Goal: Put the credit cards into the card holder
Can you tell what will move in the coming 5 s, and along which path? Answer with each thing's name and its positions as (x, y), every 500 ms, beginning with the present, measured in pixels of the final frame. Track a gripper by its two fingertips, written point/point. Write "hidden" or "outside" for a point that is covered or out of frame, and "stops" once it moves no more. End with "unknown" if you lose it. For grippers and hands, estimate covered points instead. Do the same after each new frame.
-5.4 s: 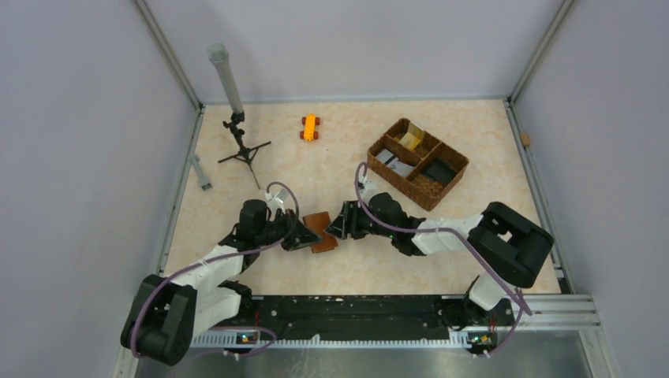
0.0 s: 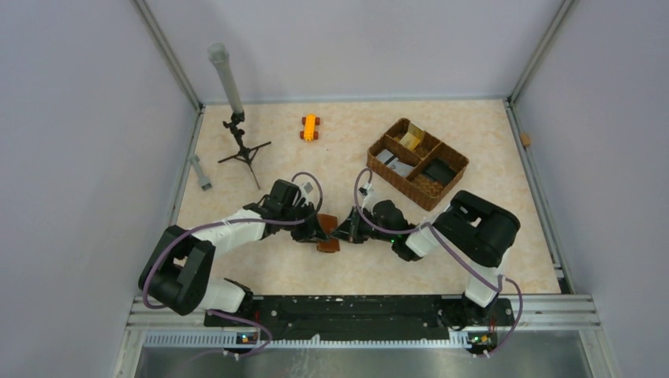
robot's left gripper: (326, 240)/(327, 240) (328, 241)/(329, 241) (328, 241)/(328, 241) (338, 232)/(338, 232) (339, 232)/(339, 232) (337, 235)/(338, 235) (336, 235)/(337, 235) (333, 237)/(334, 237) (332, 235)/(334, 234) (337, 241)/(338, 240) (334, 234)/(335, 234)
robot's right gripper: (331, 233)/(331, 233) (334, 237)/(337, 236) (347, 224)/(358, 221) (353, 224)/(361, 218) (352, 222)/(354, 219) (347, 224)/(350, 222) (344, 227)/(347, 225) (339, 228)/(342, 227) (341, 225)/(342, 225) (345, 232)/(354, 231) (341, 228)/(354, 226)

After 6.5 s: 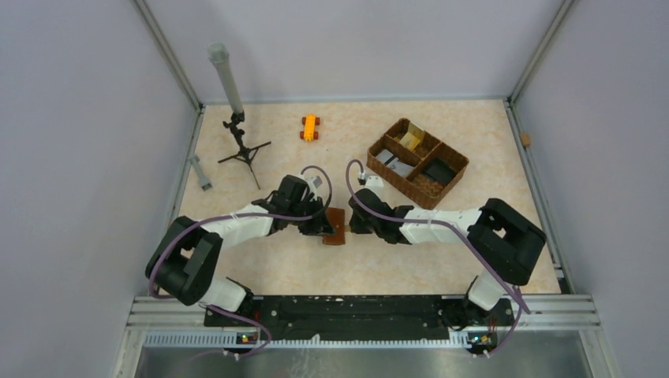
robot's right gripper: (352, 222)/(352, 222) (360, 225)/(373, 225) (338, 222)/(353, 220) (344, 223)/(353, 222) (345, 222)/(353, 221) (343, 218)/(350, 217) (346, 221)/(351, 221) (346, 220)/(349, 220) (343, 217)/(346, 216) (343, 219)/(344, 219) (340, 220)/(340, 220)

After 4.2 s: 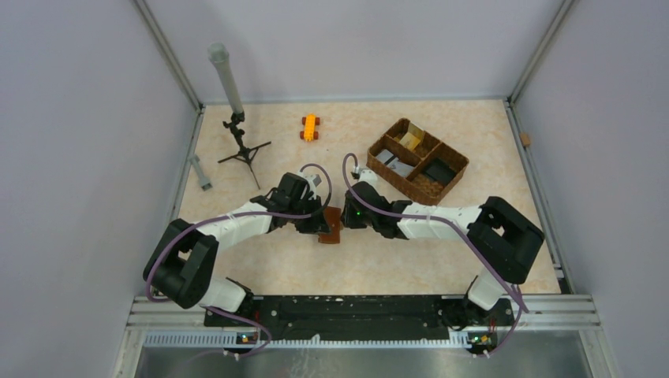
robot's right gripper: (342, 217)/(345, 217) (343, 219)/(343, 219) (337, 221)/(337, 221) (336, 223)/(336, 223) (335, 223)/(335, 223) (333, 223)/(333, 223) (336, 222)/(336, 222) (334, 222)/(334, 222) (333, 222)/(333, 222) stops

